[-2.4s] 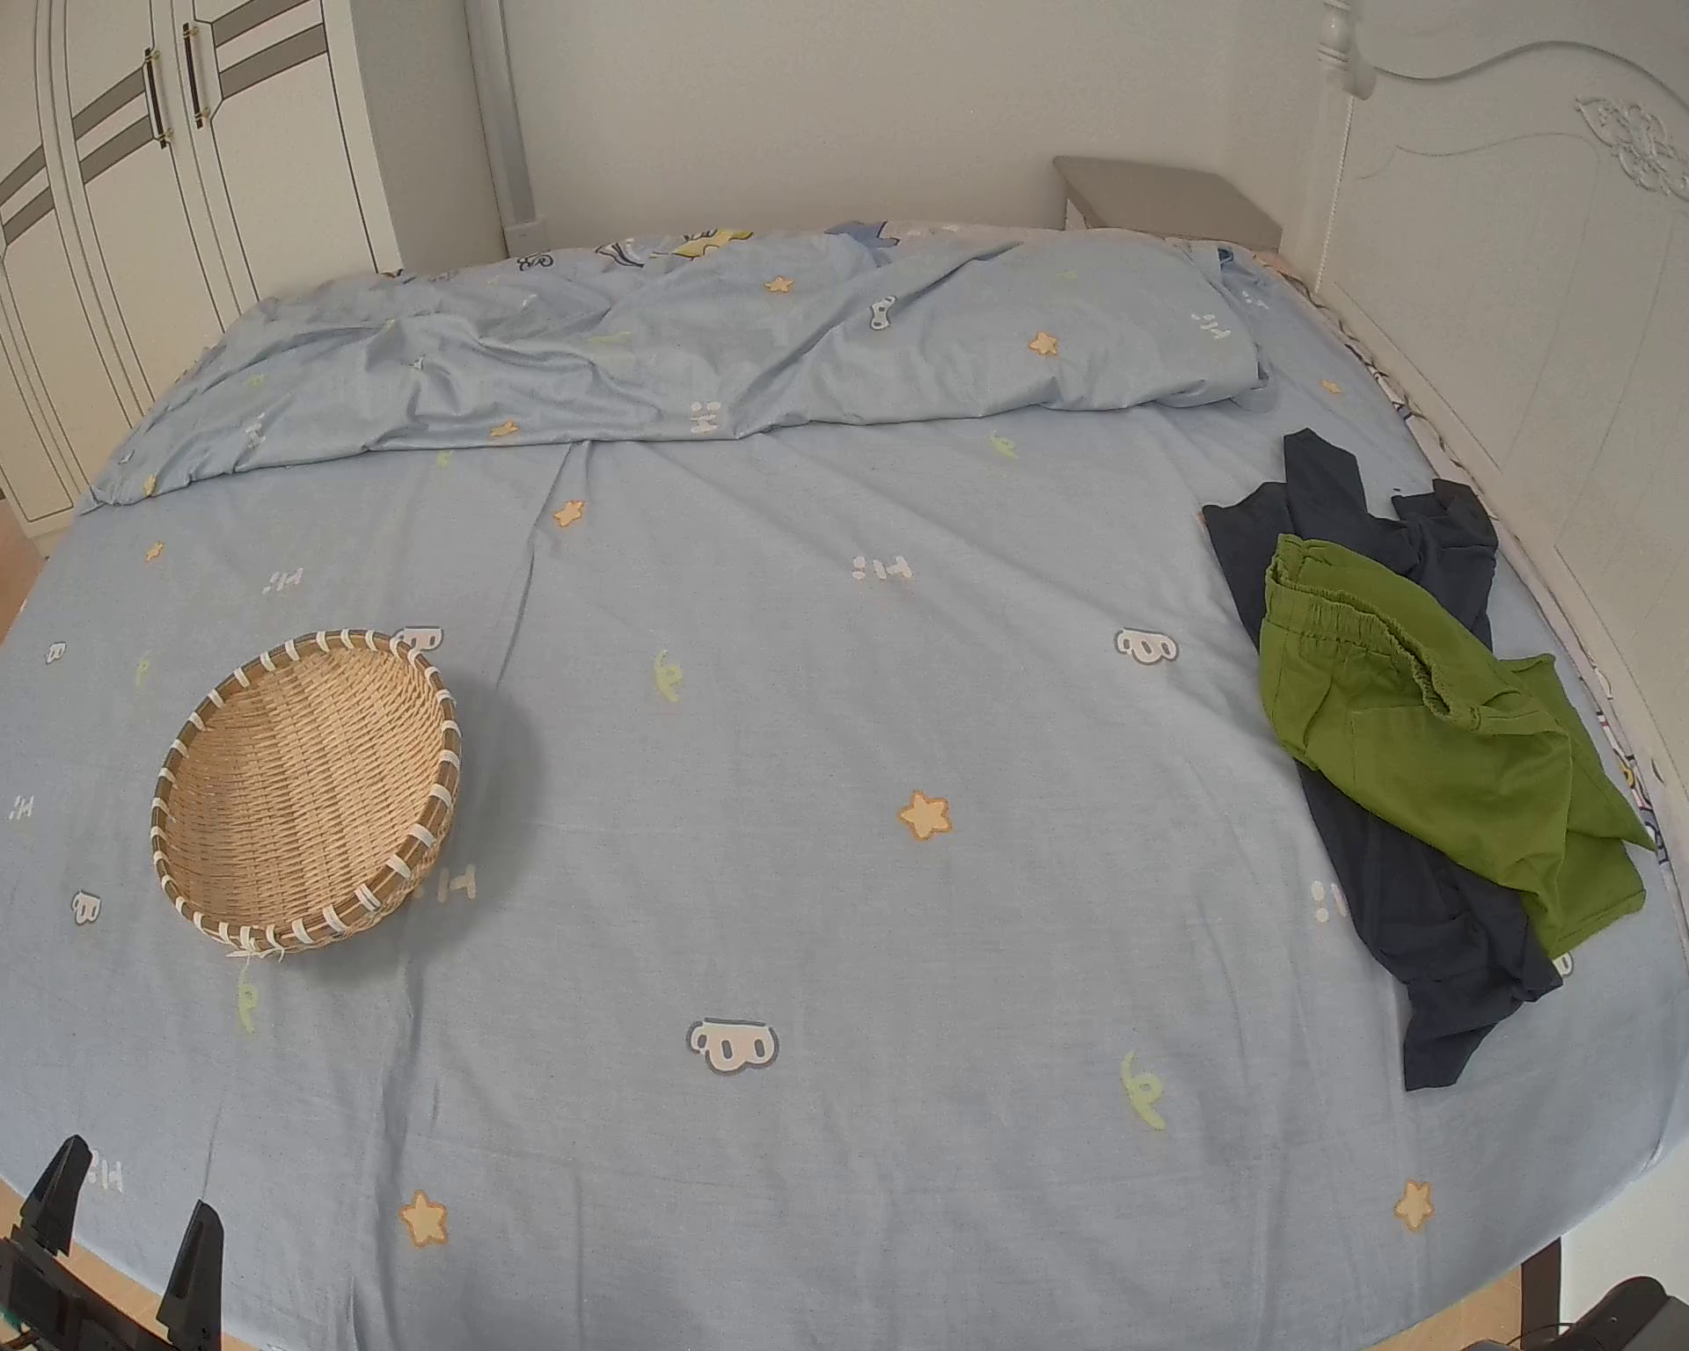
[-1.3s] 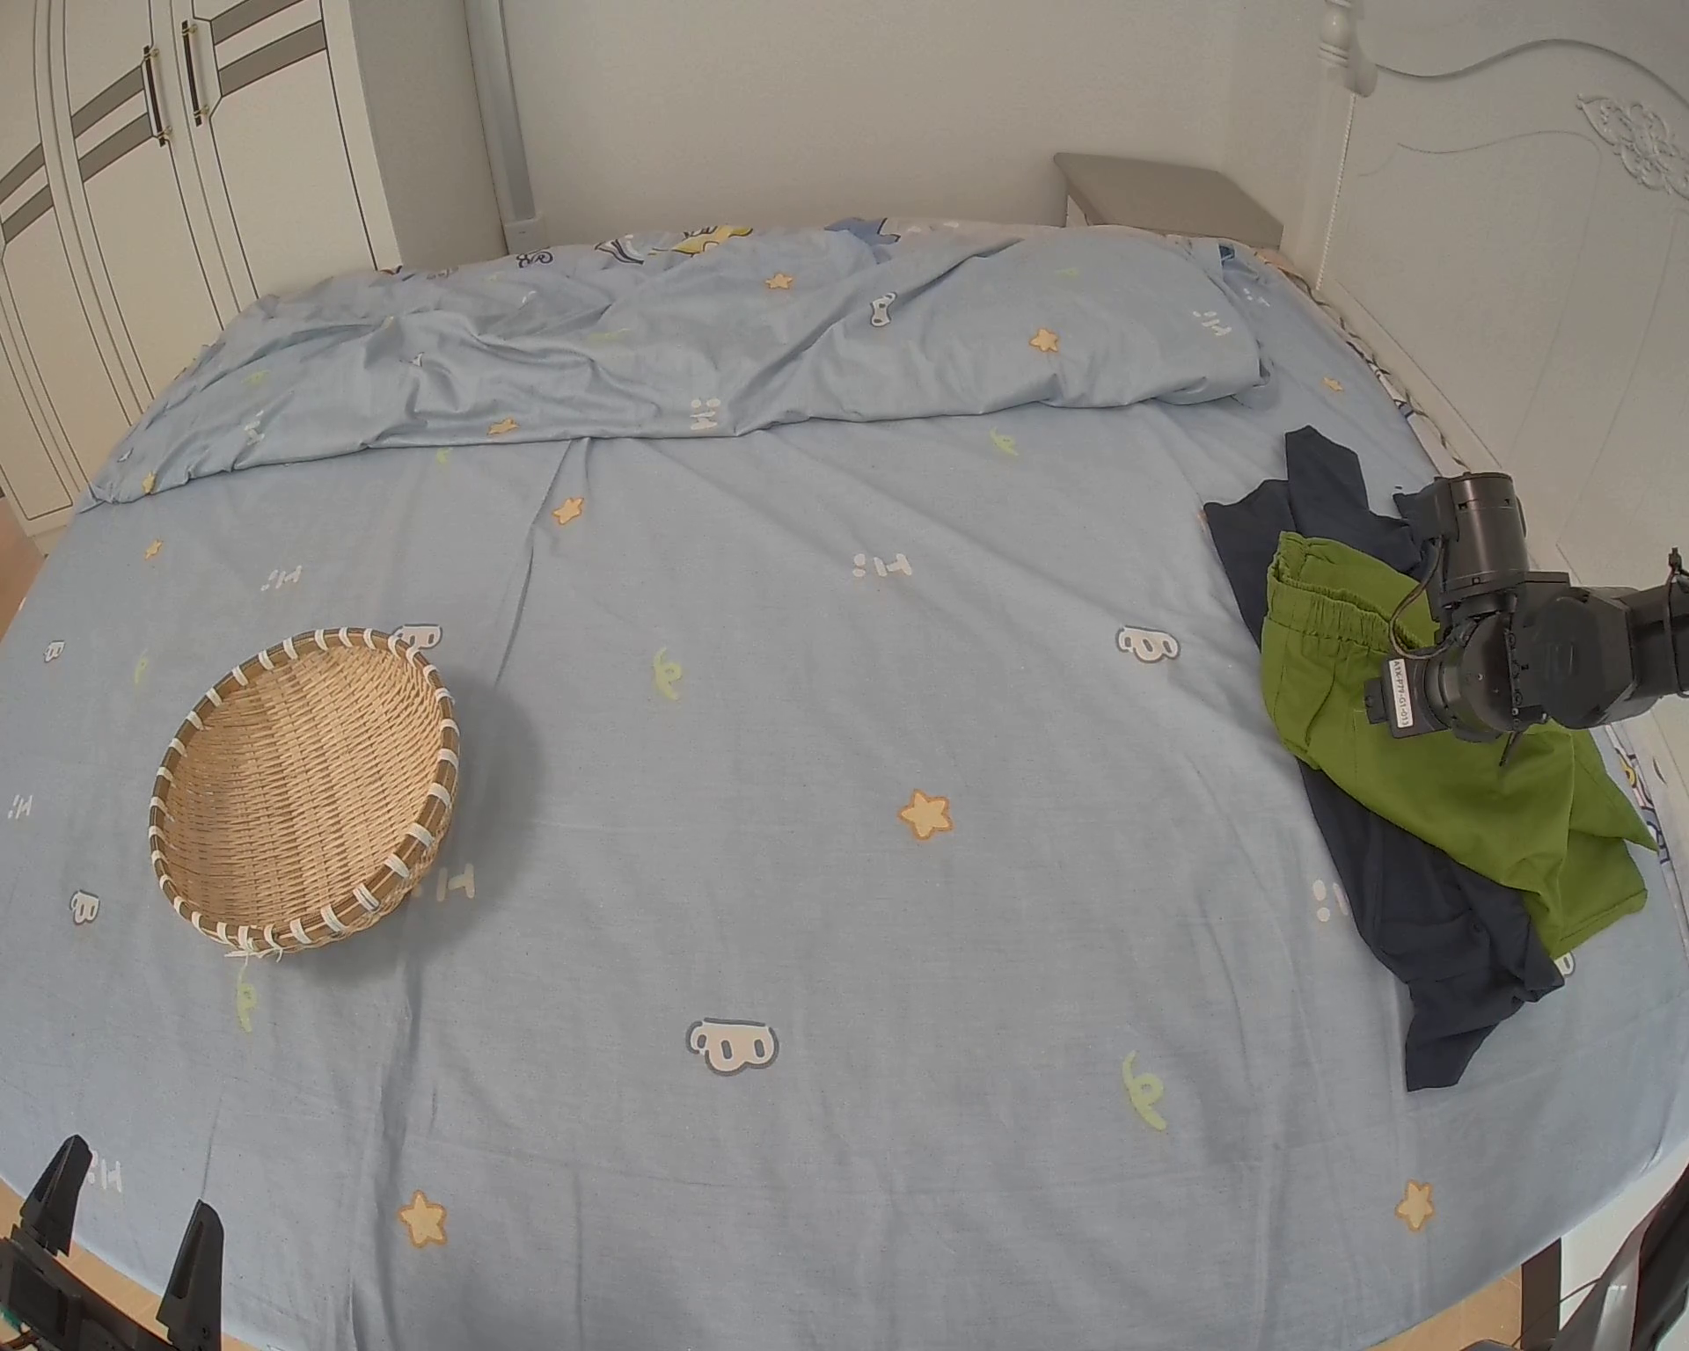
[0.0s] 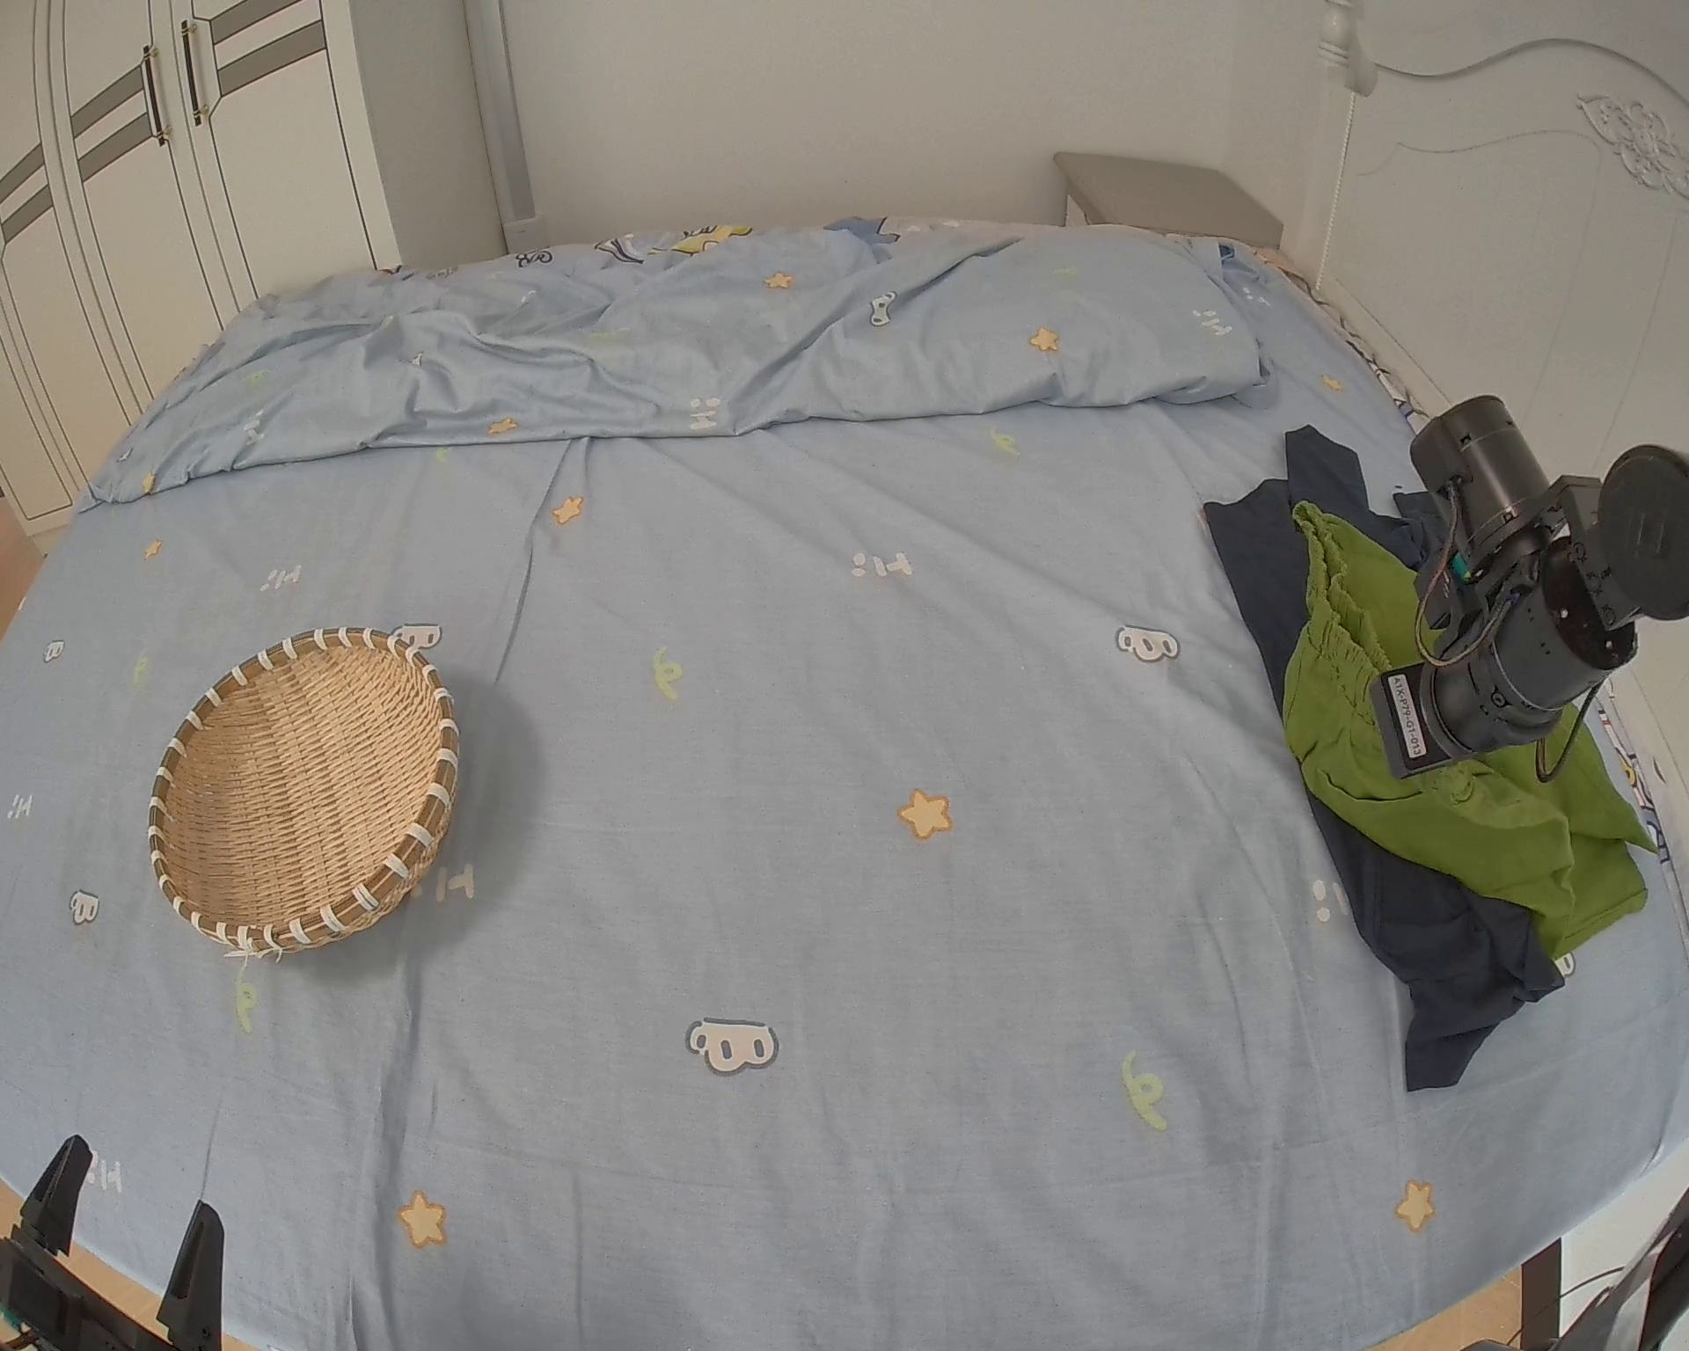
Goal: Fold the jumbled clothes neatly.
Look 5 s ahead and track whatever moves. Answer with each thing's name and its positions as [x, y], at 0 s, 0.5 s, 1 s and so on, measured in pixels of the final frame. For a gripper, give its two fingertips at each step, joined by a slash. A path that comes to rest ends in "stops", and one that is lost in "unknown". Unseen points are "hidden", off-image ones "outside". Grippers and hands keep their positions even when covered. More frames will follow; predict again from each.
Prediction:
green drawstring shorts: [1449, 741] [1291, 819] [1108, 950] [1061, 1011] stops
robot's left gripper: [76, 1131]/[197, 1200] [76, 1131]/[197, 1200] [76, 1131]/[197, 1200] [76, 1131]/[197, 1200] [76, 1131]/[197, 1200] [76, 1131]/[197, 1200] [71, 1126]/[186, 1194] [115, 1056]/[161, 1135] [468, 1122]/[557, 1148] [669, 1293]/[794, 1308] [703, 1265]/[831, 1257]
robot's right gripper: [1390, 753]/[1405, 748] [1108, 780]/[1129, 779] [737, 1013]/[762, 1008] [728, 1174]/[785, 1157] [735, 1143]/[937, 1088] [1021, 745]/[1203, 789] [1254, 867]/[1358, 916] [1329, 1051]/[1404, 1068] [1341, 1122]/[1410, 1125] [1337, 1182]/[1405, 1173] [1336, 1182]/[1403, 1172]

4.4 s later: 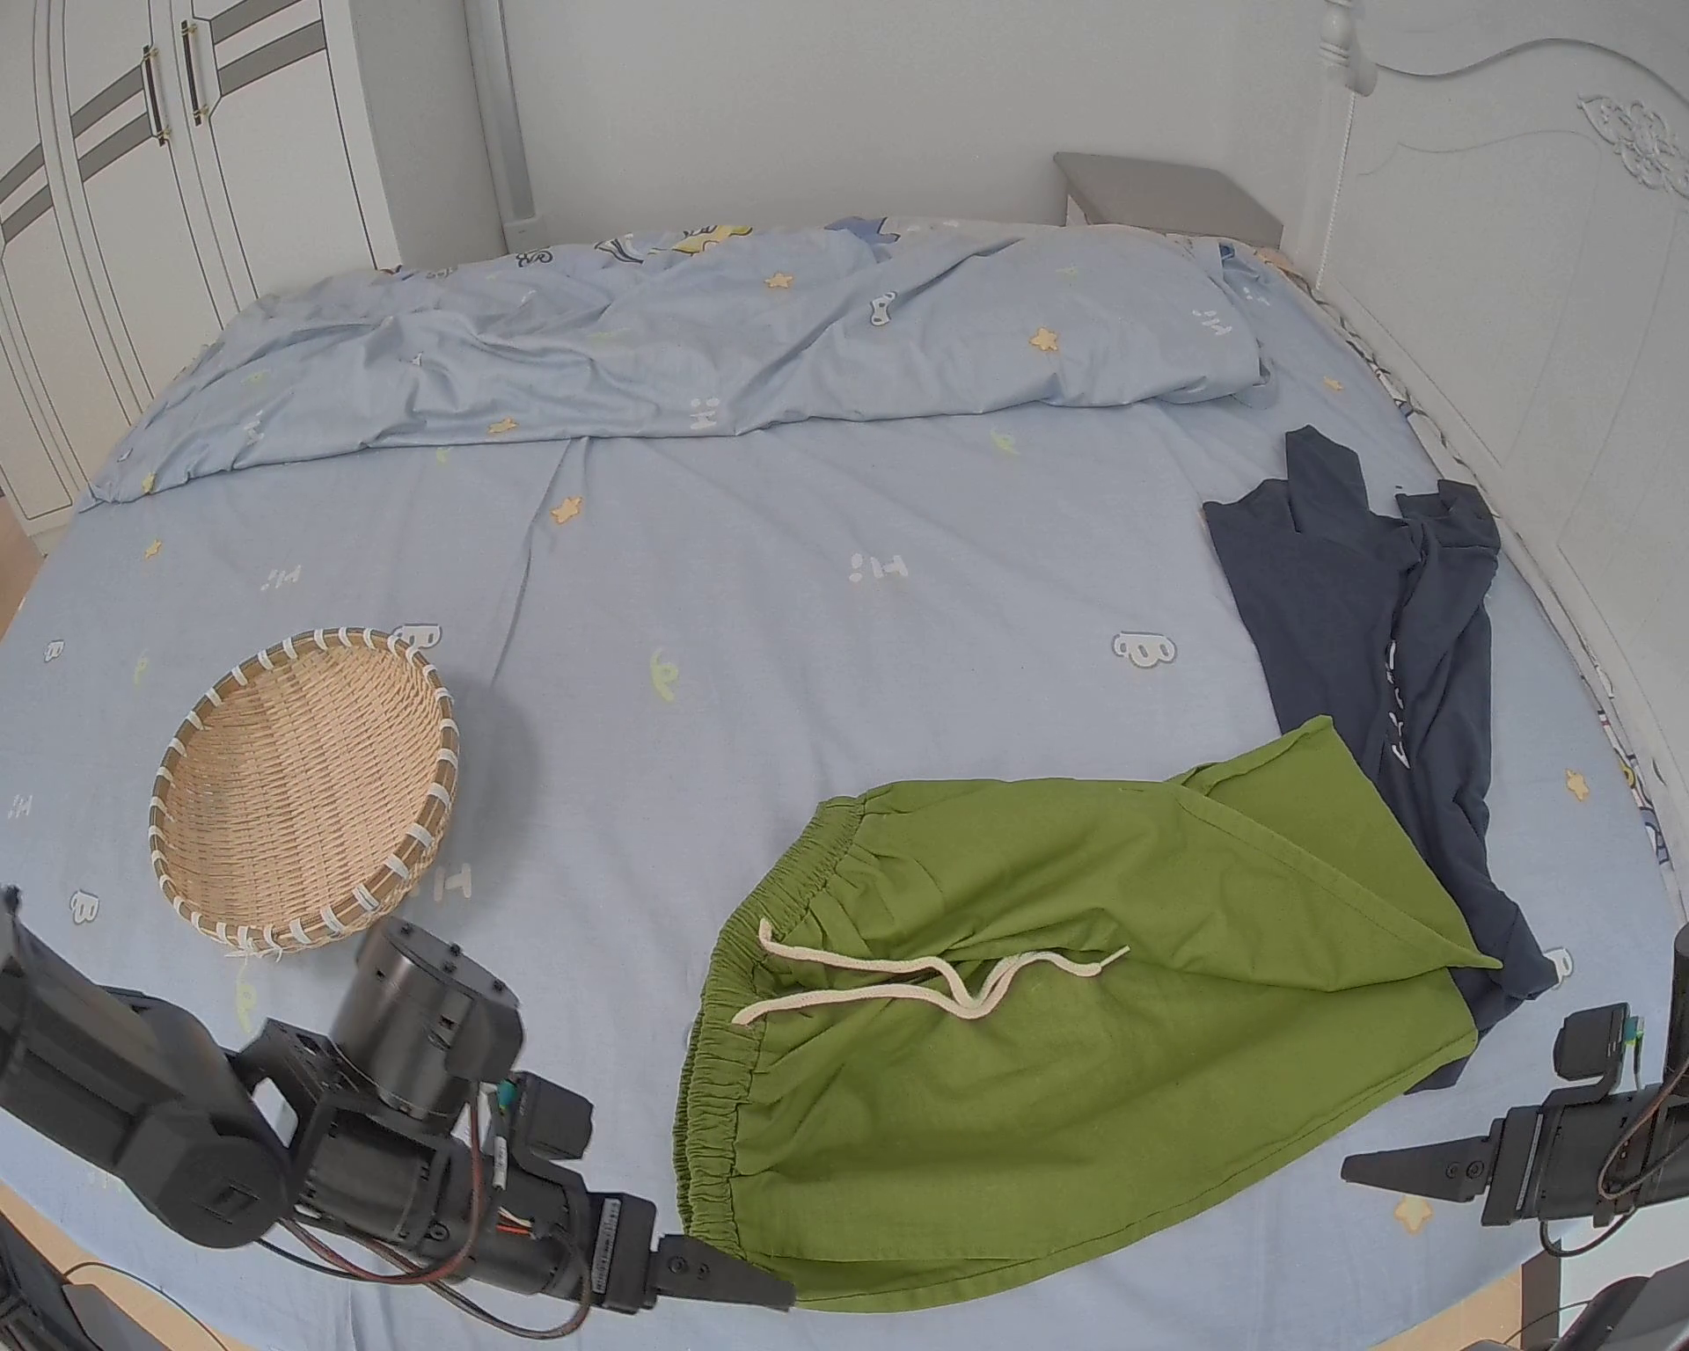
green drawstring shorts: [1066, 1019] [1066, 1019] [1068, 1021] [1016, 1006] [925, 1036] [895, 1049] [887, 1053] [886, 1061] [884, 1081] [883, 1101] [882, 1113]
robot's left gripper: [658, 1268]/[781, 1282] [699, 1273]/[827, 1267] [760, 1265]/[773, 1264] [634, 1192]/[645, 1189] [482, 1213]/[490, 1209] [453, 1220]/[460, 1218] [454, 1225]/[462, 1222] [453, 1224]/[459, 1222] [424, 1230]/[432, 1230] [428, 1302]/[436, 1302] [423, 1315]/[442, 1317]
robot's right gripper: [1338, 1171]/[1406, 1164] [1336, 1183]/[1403, 1173] [1333, 1187]/[1401, 1176] [1328, 1189]/[1389, 1179] [1286, 1226]/[1358, 1212] [1241, 1217]/[1320, 1199] [1222, 1207]/[1298, 1190] [1260, 1180]/[1270, 1178] [1270, 1216]/[1276, 1214] [1281, 1241]/[1287, 1239] [1281, 1241]/[1288, 1239]

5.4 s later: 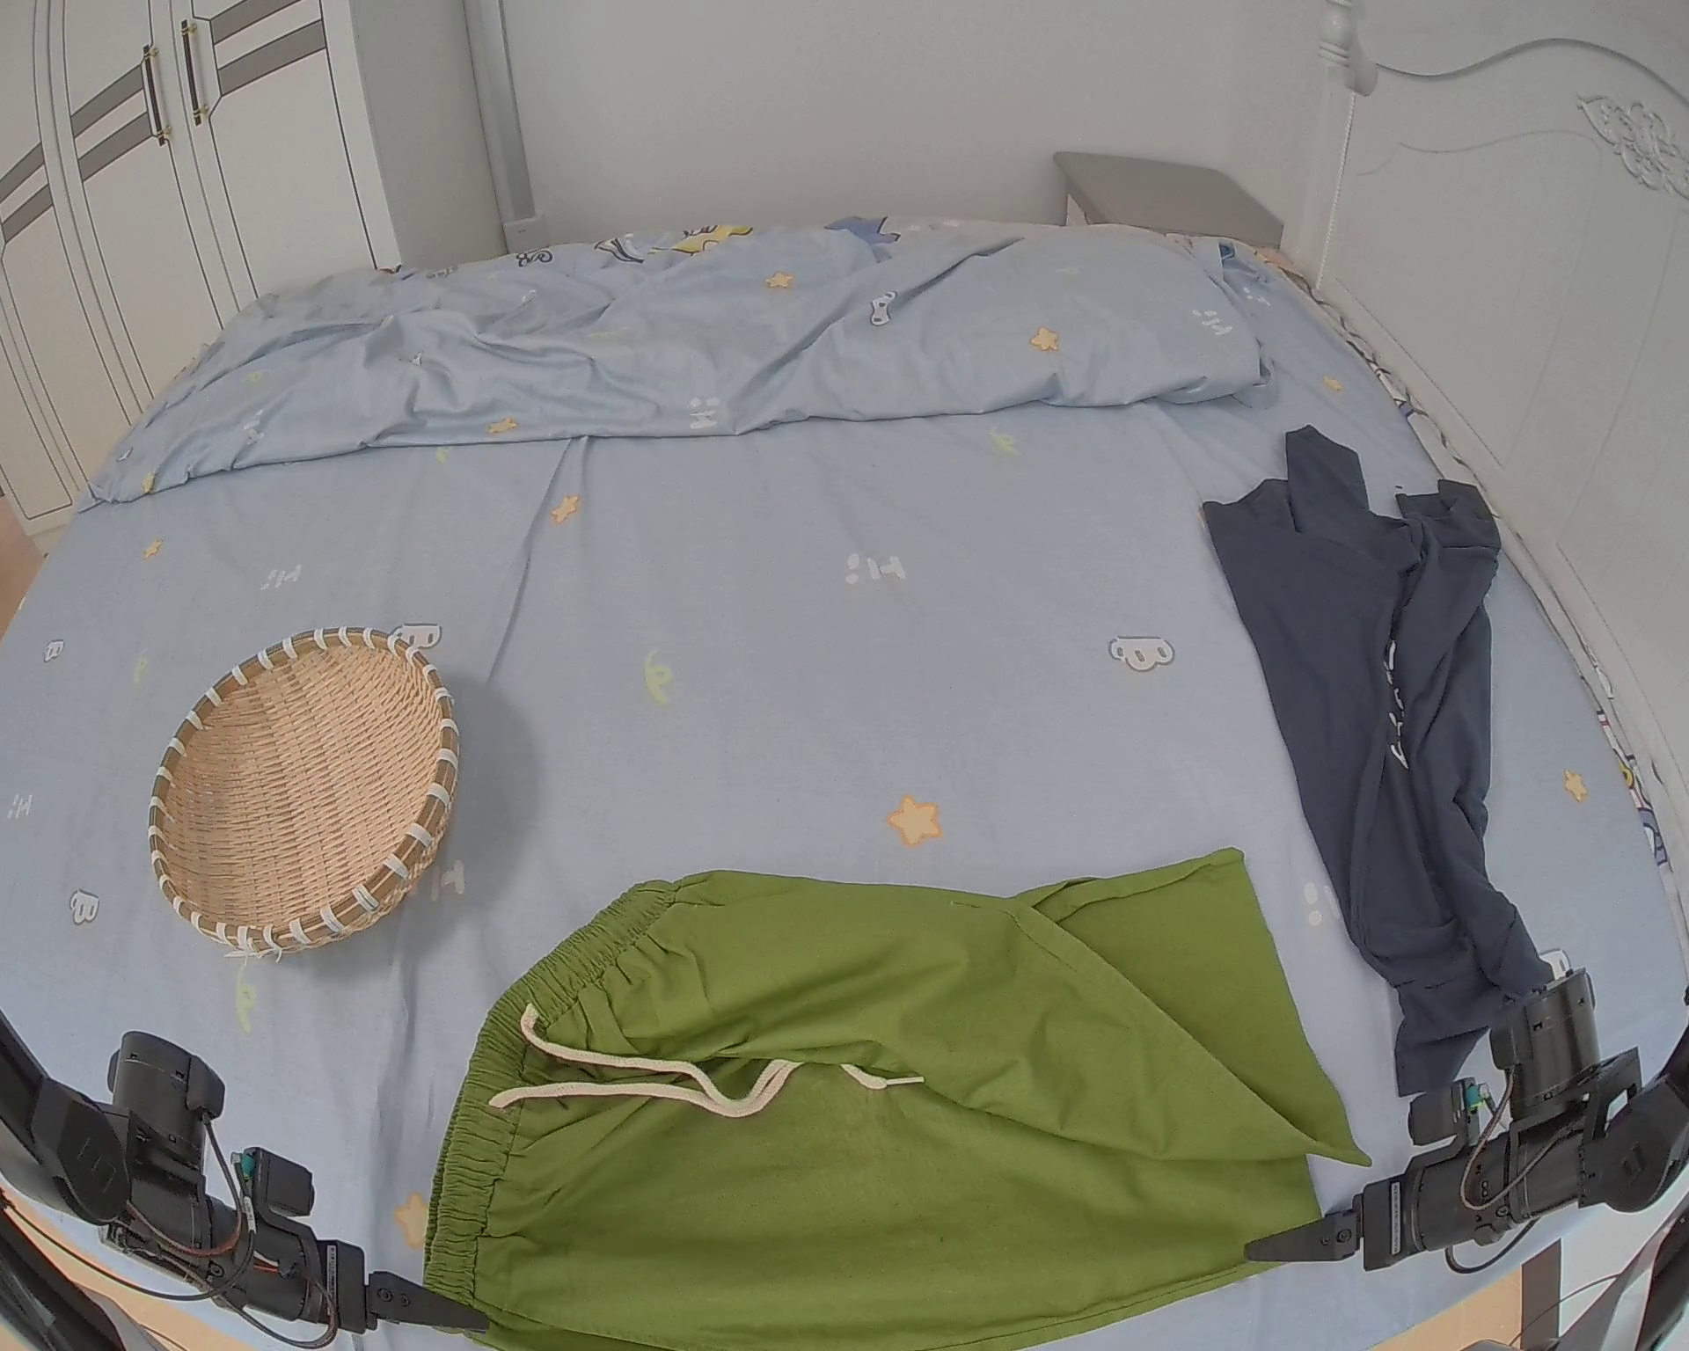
green drawstring shorts: [884, 1113] [884, 1113] [884, 1113] [884, 1113] [884, 1113] [882, 1111] [872, 1098] [862, 1085] stops
robot's left gripper: [394, 1306]/[476, 1314] [374, 1213]/[452, 1202] [358, 936]/[415, 880] [513, 767]/[591, 684] [593, 875]/[679, 810] [603, 927]/[698, 873] [643, 912]/[653, 907] [572, 827]/[581, 821] [572, 827]/[581, 821] [574, 828]/[583, 822] [567, 816]/[576, 810]
robot's right gripper: [1243, 1255]/[1321, 1230] [1296, 1195]/[1370, 1172] [1356, 1106]/[1425, 1080] [1364, 869]/[1430, 857] [1341, 862]/[1409, 849] [1331, 873]/[1400, 861] [1330, 874]/[1399, 862] [1326, 877]/[1395, 867] [1333, 976]/[1403, 972] [1305, 1032]/[1377, 1013] [1269, 1088]/[1340, 1059]

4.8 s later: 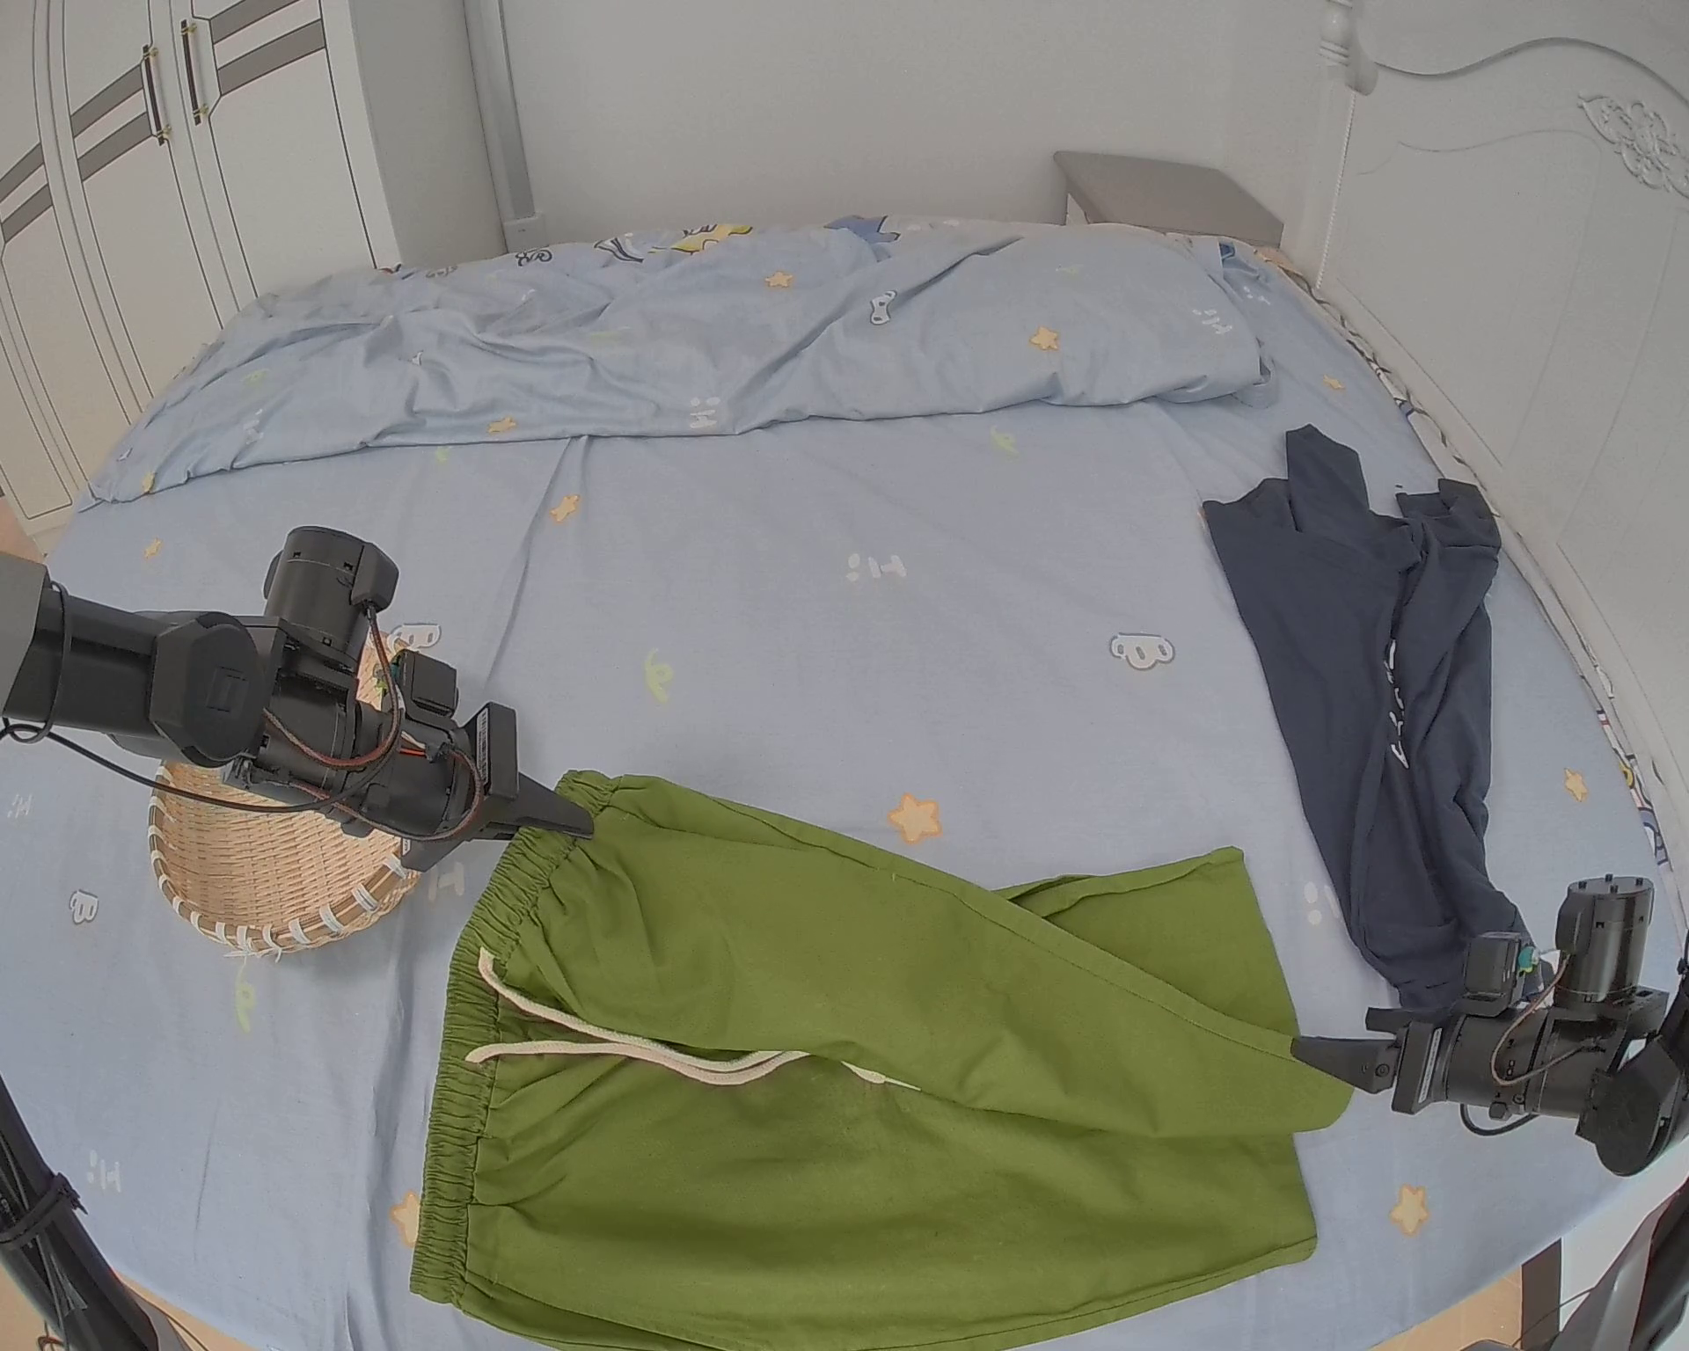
green drawstring shorts: [860, 1082] [860, 1081] [860, 1080] [860, 1077] [858, 1070] [862, 1030] [870, 976] [868, 952] [868, 940] stops
robot's left gripper: [571, 820]/[580, 814] [561, 811]/[570, 804] [563, 813]/[573, 807] [561, 812]/[570, 806] [556, 803]/[565, 797] [534, 751]/[542, 745] [498, 731]/[505, 726] [475, 706]/[483, 702] [481, 705]/[489, 701] [484, 688]/[491, 684] [478, 689]/[485, 685]
robot's right gripper: [1286, 1046]/[1357, 1018] [1263, 1097]/[1334, 1068] [1258, 1055]/[1327, 1032] [1290, 1048]/[1296, 1046] [1293, 965]/[1299, 964] [1272, 723]/[1278, 724] [1223, 552]/[1229, 554] [1169, 511]/[1176, 512] [1145, 504]/[1152, 505] [1137, 515]/[1144, 516] [1128, 510]/[1135, 511]

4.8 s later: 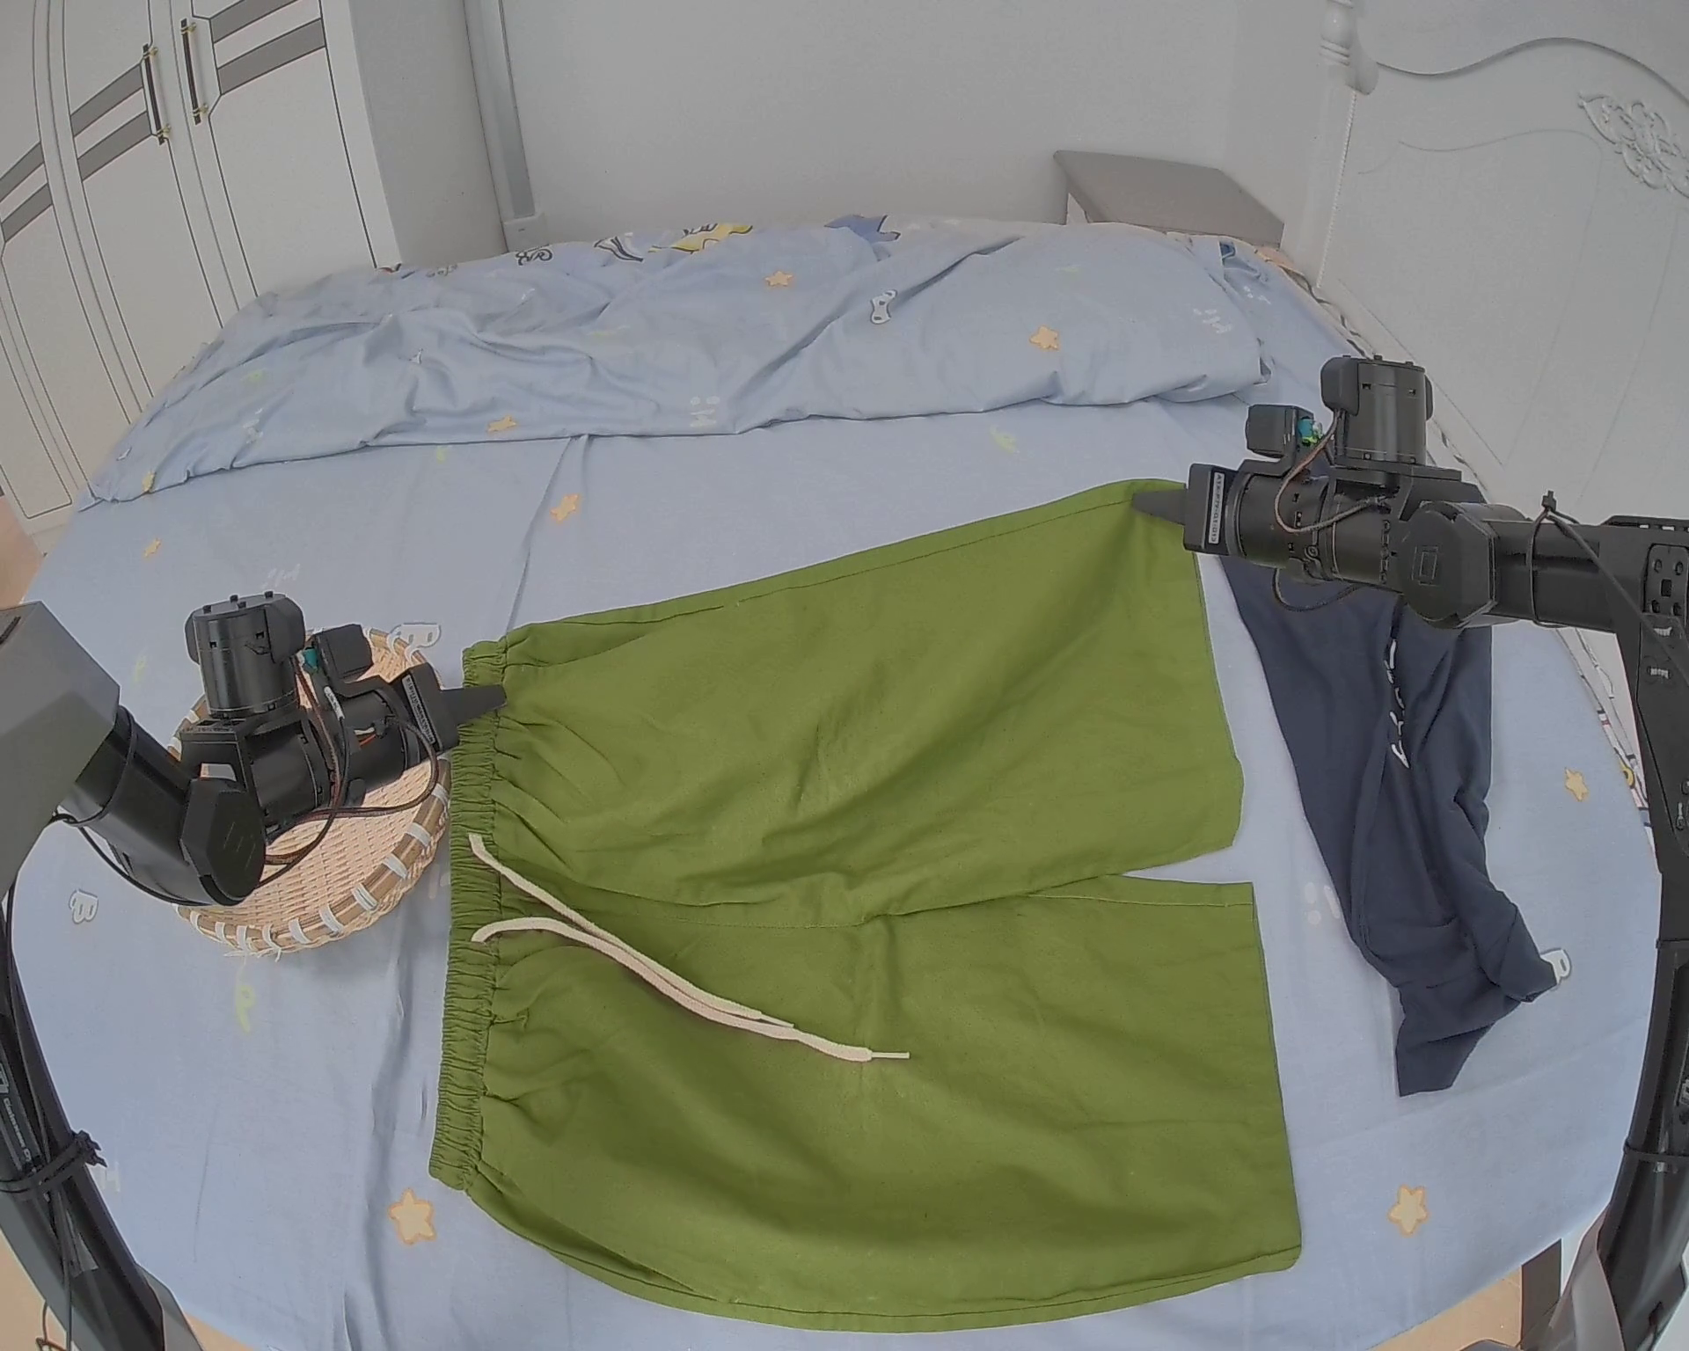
round wicker basket: [317, 789] [317, 789] [317, 791] [298, 798] [283, 802] stops
robot's left gripper: [482, 690]/[490, 686] [481, 689]/[488, 685] [488, 685]/[496, 681] [462, 692]/[530, 658] [447, 644]/[531, 601] [436, 774]/[523, 724] [411, 1048]/[473, 1010] [416, 1180]/[486, 1189] [425, 1160]/[493, 1163] [446, 1172]/[514, 1173] [467, 1174]/[474, 1174]
robot's right gripper: [1131, 507]/[1138, 508] [1122, 528]/[1130, 529] [1078, 539]/[1162, 547] [1082, 536]/[1167, 544] [1096, 531]/[1181, 541] [1182, 665]/[1267, 686] [1282, 975]/[1359, 978] [1288, 984]/[1361, 980] [1287, 968]/[1360, 965] [1290, 957]/[1362, 957] [1287, 973]/[1360, 971]

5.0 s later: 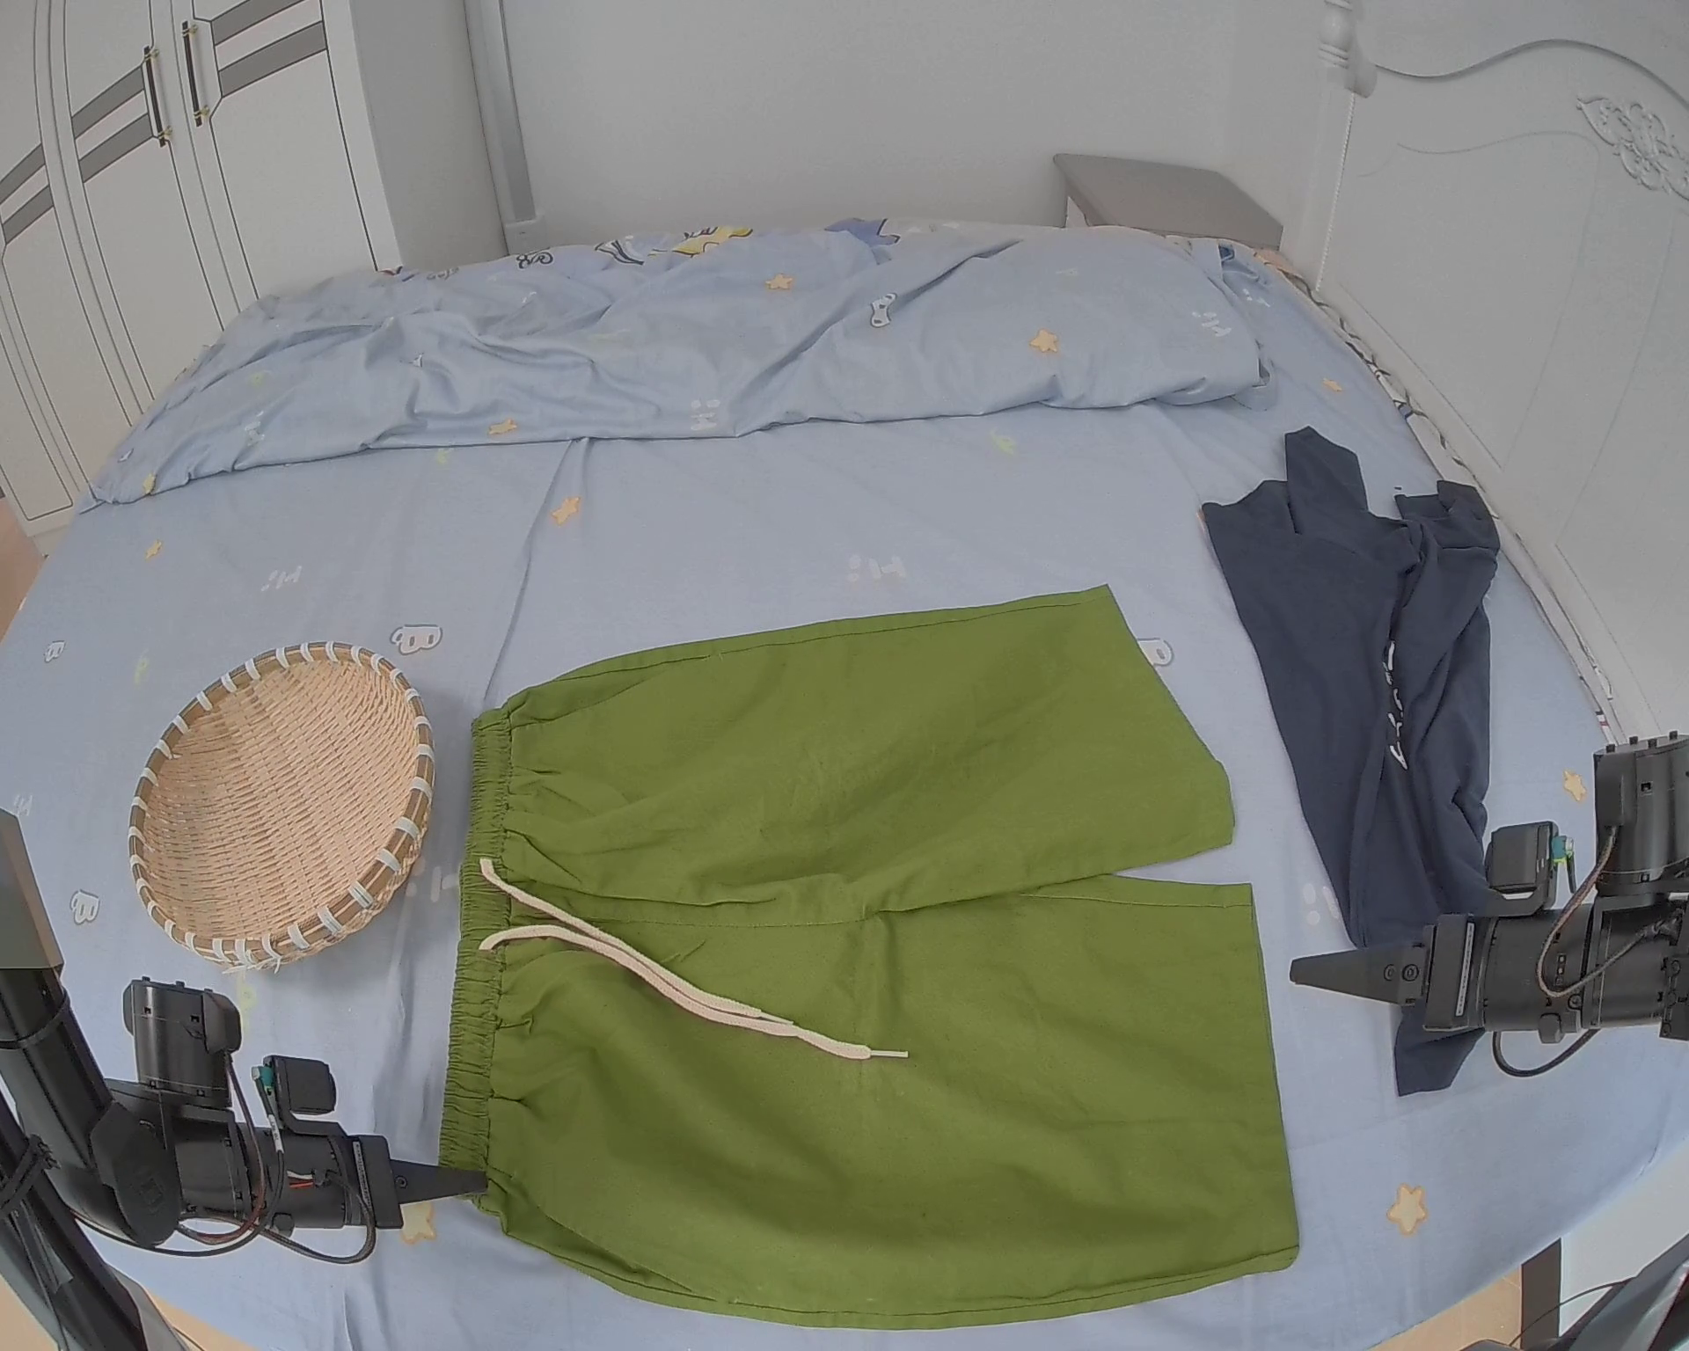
green drawstring shorts: [863, 963] [862, 964] [860, 966] [860, 966] [860, 966] [860, 966] [863, 993] [867, 1026] [867, 1033] [859, 966] [860, 897]
robot's left gripper: [467, 1174]/[474, 1174] [439, 1177]/[446, 1176] [437, 1175]/[445, 1175] [436, 1173]/[443, 1173] [435, 1173]/[443, 1173] [434, 1172]/[442, 1172] [433, 1197]/[440, 1196] [418, 1267]/[425, 1266] [414, 1300]/[421, 1300] [387, 1219]/[394, 1217] [359, 1016]/[365, 1009]
robot's right gripper: [1287, 973]/[1360, 971] [1284, 1142]/[1360, 1127] [1237, 1239]/[1305, 1208] [1217, 1274]/[1285, 1245] [1187, 1278]/[1256, 1247] [1237, 1269]/[1243, 1267] [1261, 1297]/[1267, 1295] outside [1328, 1339]/[1333, 1335] [1355, 1068]/[1359, 1067] [1283, 796]/[1289, 799]

